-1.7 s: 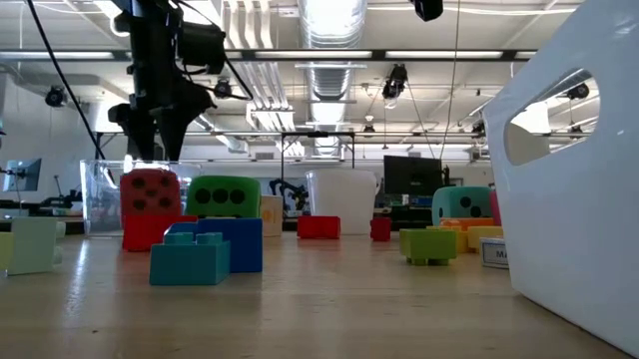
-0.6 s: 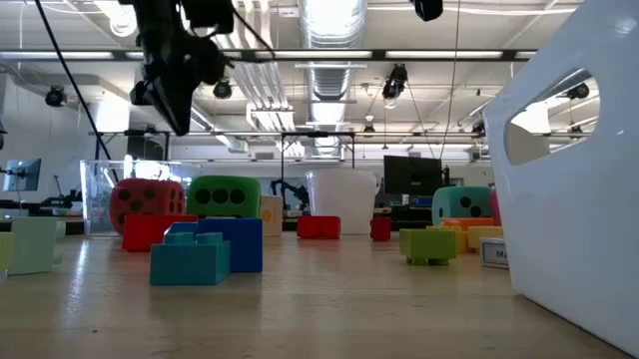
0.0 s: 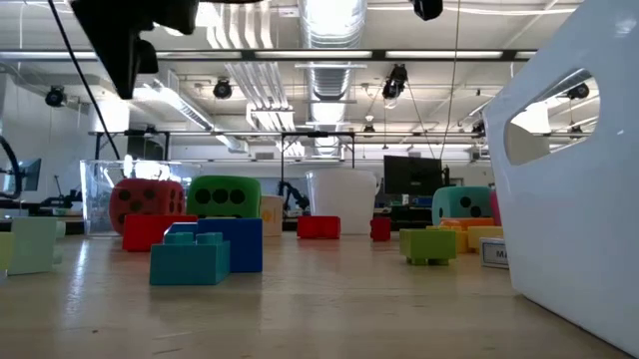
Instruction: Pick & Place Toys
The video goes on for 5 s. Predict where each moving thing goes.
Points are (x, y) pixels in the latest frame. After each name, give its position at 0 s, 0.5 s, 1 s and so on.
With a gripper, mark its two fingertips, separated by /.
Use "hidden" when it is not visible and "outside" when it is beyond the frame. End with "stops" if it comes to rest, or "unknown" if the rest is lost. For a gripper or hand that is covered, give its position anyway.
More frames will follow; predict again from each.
robot's left gripper: (122, 98)/(117, 88) outside outside outside outside (90, 37)/outside outside outside outside outside outside

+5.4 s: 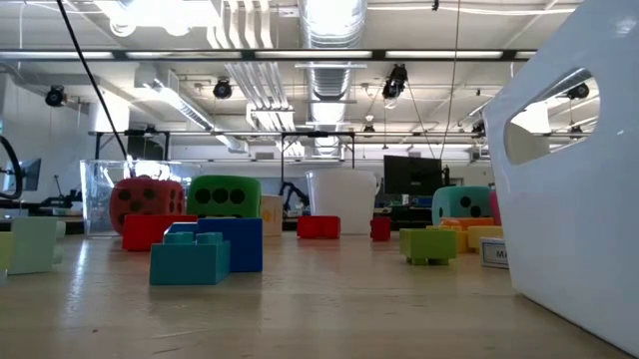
robot's left gripper: outside outside outside outside outside outside outside outside outside outside (276, 1)/outside
robot's right gripper: outside outside (488, 9)/(500, 27) (580, 110)/(595, 115) (599, 190)/(621, 191) (608, 231)/(632, 232) (616, 243)/outside (612, 244)/outside (593, 212)/(636, 217) (563, 117)/(541, 141) (574, 118)/(497, 128)

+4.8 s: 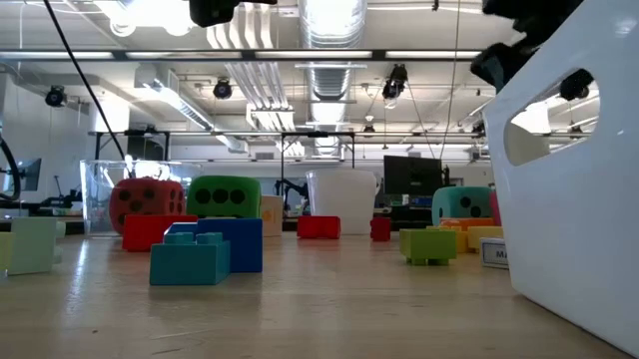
small white labelled box: (505, 253) (505, 253) (505, 253) hidden hidden hidden hidden hidden (563, 8) hidden hidden
robot's left gripper: (276, 1)/outside (276, 1)/outside (272, 10)/outside (266, 25)/outside (268, 24)/outside (269, 23)/outside (269, 23)/outside (269, 22)/outside (270, 22)/outside (272, 13)/outside (265, 5)/outside
robot's right gripper: (570, 105)/(506, 125) (582, 169)/(495, 173) (628, 244)/(514, 238) outside/(523, 253) outside/(523, 255) (600, 260)/(561, 257) (597, 246)/(579, 246) (603, 110)/(593, 120) outside outside outside

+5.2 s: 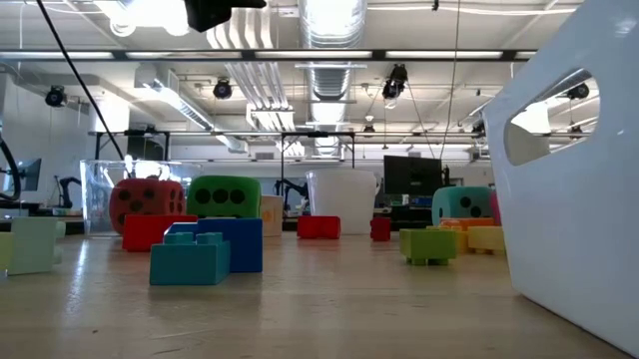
robot's left gripper: (265, 3)/outside (260, 9)/outside (255, 12)/outside stops

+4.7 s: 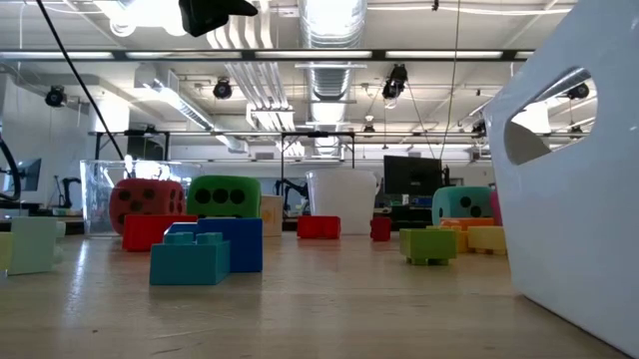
pale yellow building block: (488, 239) (488, 239) (488, 239) (488, 239) (488, 239) (488, 239) (489, 238) (480, 204) (505, 133) (566, 94) hidden
robot's left gripper: (256, 12)/outside (251, 13)/outside (235, 8)/outside (201, 43)/outside (196, 41)/outside (197, 40)/outside (198, 40)/outside stops
robot's right gripper: outside outside (606, 2)/(613, 57) (490, 157)/(508, 168) (484, 221)/(499, 220) (489, 254)/(505, 248) (494, 255)/(502, 252) (475, 227)/(484, 228) (495, 131)/(504, 139) (584, 92)/(594, 98) outside

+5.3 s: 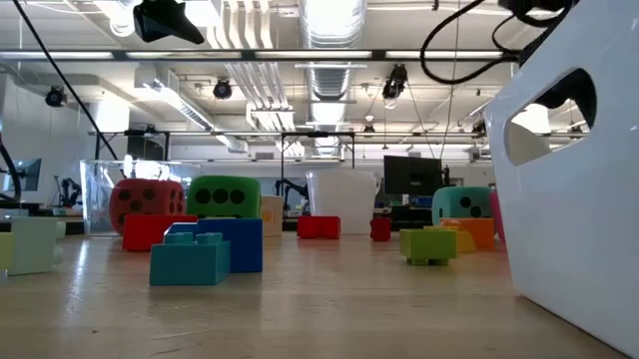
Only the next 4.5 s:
robot's right gripper: (624, 158)/outside outside outside outside outside outside outside outside (618, 126)/outside (519, 66)/(560, 81)

